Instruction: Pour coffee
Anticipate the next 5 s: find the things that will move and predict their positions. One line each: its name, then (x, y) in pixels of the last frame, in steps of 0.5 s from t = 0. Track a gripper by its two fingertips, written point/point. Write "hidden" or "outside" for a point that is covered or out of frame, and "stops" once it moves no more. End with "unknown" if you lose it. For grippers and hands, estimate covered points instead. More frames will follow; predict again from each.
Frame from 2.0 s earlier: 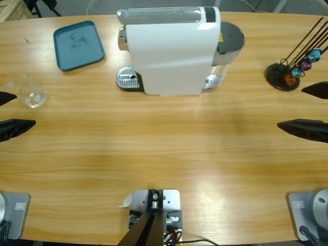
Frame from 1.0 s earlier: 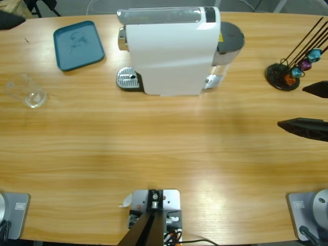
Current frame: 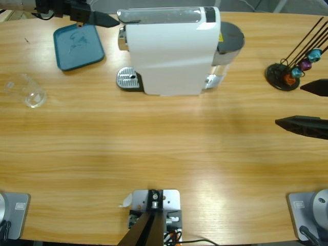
silver coffee machine lever: (159, 16) (159, 16) (169, 6) (187, 3) (197, 3) stops
robot's left gripper: (107, 12)/outside (111, 7)/outside (110, 0)/(110, 0) outside (72, 6)/(94, 39) (25, 80)/(46, 112) (24, 70)/(47, 101) (24, 69)/(46, 99) (24, 69)/(46, 99) (25, 70)/(48, 99) (30, 70)/(52, 99)
robot's right gripper: (291, 118)/(313, 87) (290, 117)/(313, 87) (287, 117)/(310, 87) (294, 103)/(323, 79) (310, 73)/outside (301, 64)/outside (310, 61)/(324, 63) (316, 60)/(320, 60) (318, 61)/(318, 61) outside outside

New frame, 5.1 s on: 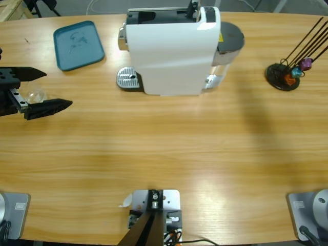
teal coffee capsule: hidden hidden (126, 5) (108, 4) hidden (143, 12) (145, 12) hidden hidden hidden hidden
silver coffee machine lever: (197, 3) (197, 3) (197, 3) (197, 3) (197, 3) (197, 3) (197, 3) (197, 3) (197, 3) (197, 3) (187, 3)
robot's left gripper: (30, 70)/(52, 99) (23, 68)/(46, 98) (22, 69)/(45, 99) (21, 70)/(44, 99) (21, 71)/(45, 99) (22, 73)/(45, 102) (23, 75)/(46, 103) (22, 75)/(46, 101) (11, 71)/(34, 98) (14, 72)/(37, 100) (27, 79)/(48, 108)
robot's right gripper: outside outside outside outside outside (154, 11)/(154, 11) (152, 15)/outside (143, 4)/(143, 4) outside outside outside

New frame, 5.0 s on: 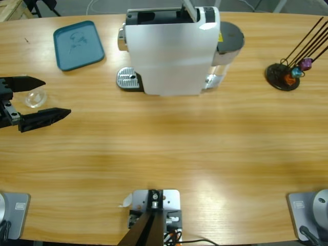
clear glass cup: (26, 91) (26, 91) (26, 91) (26, 91) (26, 91) (26, 91) (26, 91) (24, 92) (36, 87) (72, 72) (96, 55)
silver coffee machine lever: (187, 3) (167, 11) (159, 15) stops
robot's left gripper: (27, 79)/(48, 108) (22, 78)/(44, 106) (21, 77)/(43, 106) outside/(25, 94) outside outside/(5, 81) outside/(27, 84) (19, 92)/(19, 92) (14, 90)/(14, 90) (59, 78)/(59, 78) (85, 55)/(85, 55)
robot's right gripper: outside (142, 4)/(142, 4) (124, 31)/(144, 32) outside (217, 95)/(248, 62) (233, 127)/(260, 97) (232, 107)/(262, 85) (230, 106)/(260, 85) (228, 108)/(258, 87) (233, 112)/(262, 89) (252, 109)/(282, 86)

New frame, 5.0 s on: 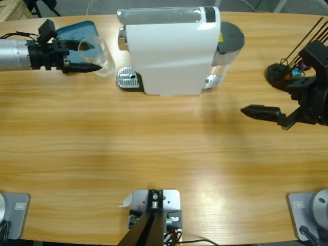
clear glass cup: (96, 55) (114, 60) (120, 64) (123, 69) stops
robot's left gripper: (85, 55)/(85, 55) (104, 59)/(104, 59) (112, 61)/(112, 61) (110, 51)/(119, 78) (102, 53)/(110, 80) (58, 66)/(76, 87) (47, 78)/(66, 101) (44, 77)/(64, 98) stops
robot's right gripper: (252, 109)/(282, 86) (252, 106)/(282, 84) (250, 99)/(280, 79) (250, 98)/(281, 78) (250, 98)/(280, 78) (282, 4)/(282, 4) outside outside outside outside (217, 5)/(217, 5)

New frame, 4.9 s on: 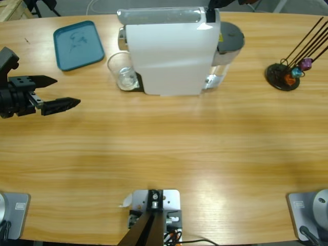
robot's left gripper: (44, 77)/(64, 98) (44, 77)/(64, 98) (44, 78)/(65, 98) (44, 77)/(65, 98) (44, 78)/(65, 98) (50, 82)/(69, 103) (48, 84)/(67, 107) (50, 88)/(69, 111) (47, 88)/(65, 112) (33, 72)/(53, 97) outside/(15, 88)
robot's right gripper: (217, 5)/(217, 5) (208, 7)/(226, 6) outside outside (227, 4)/outside (267, 82)/(288, 62) (269, 109)/(289, 84) (273, 116)/(291, 88) stops

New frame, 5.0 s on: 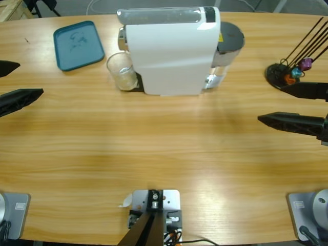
robot's left gripper: outside/(15, 88) outside/(16, 81) outside/(17, 81) outside/(23, 83) (5, 59)/(27, 84) (10, 61)/(30, 86) (1, 44)/(22, 76) (57, 50)/(65, 76) (78, 46)/(86, 72) (99, 54)/(105, 80) (106, 45)/(114, 68)
robot's right gripper: (273, 115)/(293, 89) (272, 114)/(292, 90) (272, 112)/(293, 88) (271, 112)/(292, 88) (270, 112)/(291, 88) (269, 112)/(290, 88) (268, 112)/(289, 88) (263, 113)/(285, 91) (259, 118)/(280, 96) (258, 117)/(280, 96) (256, 118)/(277, 97)

